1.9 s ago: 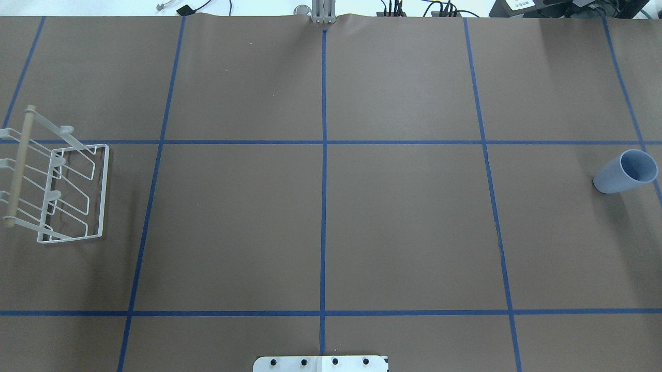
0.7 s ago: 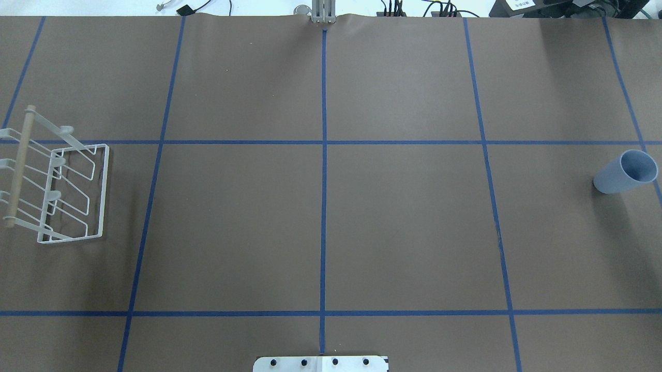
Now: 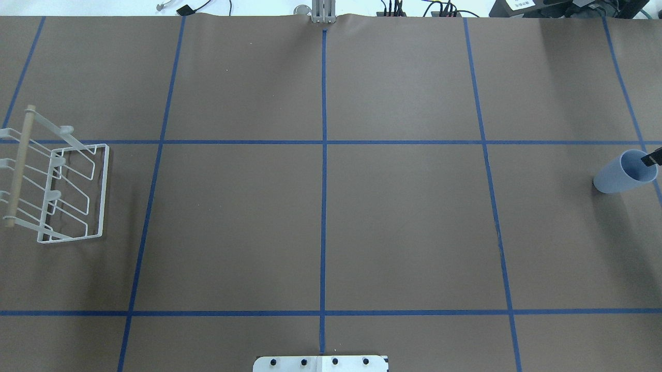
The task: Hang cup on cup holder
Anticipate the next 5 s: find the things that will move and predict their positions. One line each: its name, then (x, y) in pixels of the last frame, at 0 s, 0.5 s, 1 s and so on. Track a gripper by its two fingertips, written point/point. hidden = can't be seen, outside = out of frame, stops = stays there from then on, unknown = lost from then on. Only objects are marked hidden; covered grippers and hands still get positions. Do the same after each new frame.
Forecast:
light blue cup: (626, 172) (626, 172) (626, 172) (625, 171) (620, 163) (610, 138) (580, 109) (555, 86) (546, 76) (533, 67) (484, 88)
robot's left gripper: outside outside outside outside outside outside outside outside (6, 68)/(19, 57) (119, 83)/(123, 59) (173, 108)/(169, 70)
robot's right gripper: (642, 162)/outside (642, 164)/outside (637, 160)/outside (637, 160)/(643, 156) (633, 156)/(635, 154) (625, 129)/(627, 128) (598, 103)/(599, 103) (576, 81)/(578, 81) (566, 65)/(567, 65) (561, 69)/(562, 70) (507, 93)/(507, 94)

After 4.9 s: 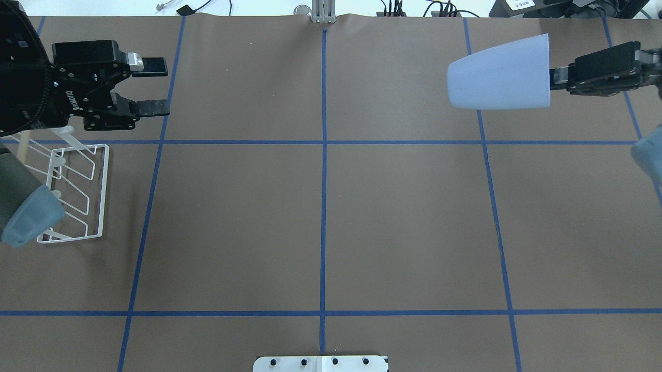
light blue cup: (502, 74) (432, 128) (372, 176) (330, 197) (319, 190) (312, 189) (305, 191) (297, 194) (292, 195) (290, 194) (284, 183)
robot's left gripper: (165, 104)/(163, 68) (202, 123)/(195, 78) (234, 145)/(228, 96) (251, 176)/(248, 130) (261, 204)/(259, 160) (263, 211)/(262, 168) (263, 211)/(262, 169) (265, 209)/(264, 173) (267, 207)/(266, 178) (265, 207)/(264, 178) (262, 198)/(260, 170)
robot's right gripper: (526, 83)/(526, 84) (451, 134)/(451, 134) (387, 186)/(386, 187) (349, 201)/(349, 201) (342, 195)/(341, 195) (336, 189)/(335, 190) (321, 197)/(321, 197) (320, 198)/(319, 198) (324, 195)/(322, 194) (372, 166)/(369, 167) (426, 110)/(435, 119)

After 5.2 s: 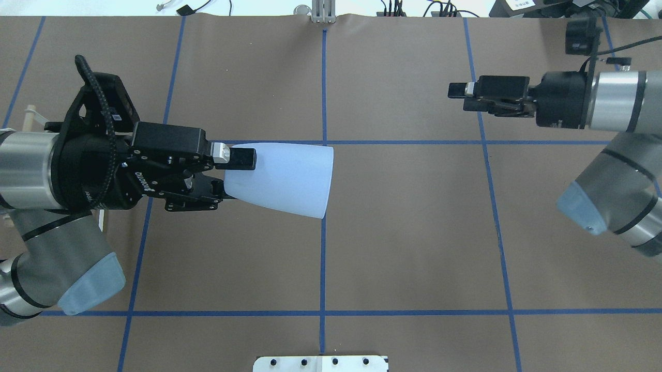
light blue cup: (280, 178) (257, 150) (206, 140) (152, 132) (97, 124) (66, 107) (51, 96) (52, 101) (56, 110) (63, 120) (73, 126)
robot's left gripper: (258, 192)/(256, 165) (233, 163)/(236, 142) (200, 127)/(215, 110) (142, 125)/(172, 118) (68, 120)/(103, 122) (34, 100)/(70, 104) (17, 83)/(54, 87) (22, 89)/(57, 93) (27, 99)/(62, 102) (35, 110)/(68, 113) (49, 119)/(81, 123)
robot's right gripper: (448, 92)/(462, 104) (527, 82)/(552, 88) (595, 97)/(629, 90) outside outside outside outside outside outside stops

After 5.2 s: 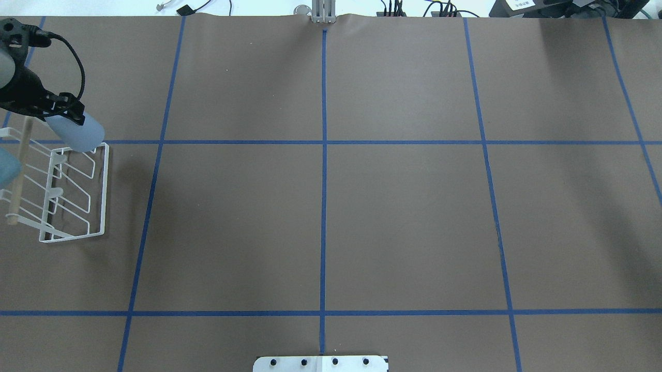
light blue cup: (76, 128) (82, 135) (85, 139) stops
robot's left gripper: (51, 120)/(82, 123) (58, 125)/(89, 129) (55, 120)/(96, 126) (7, 89)/(52, 99) outside outside outside outside outside stops

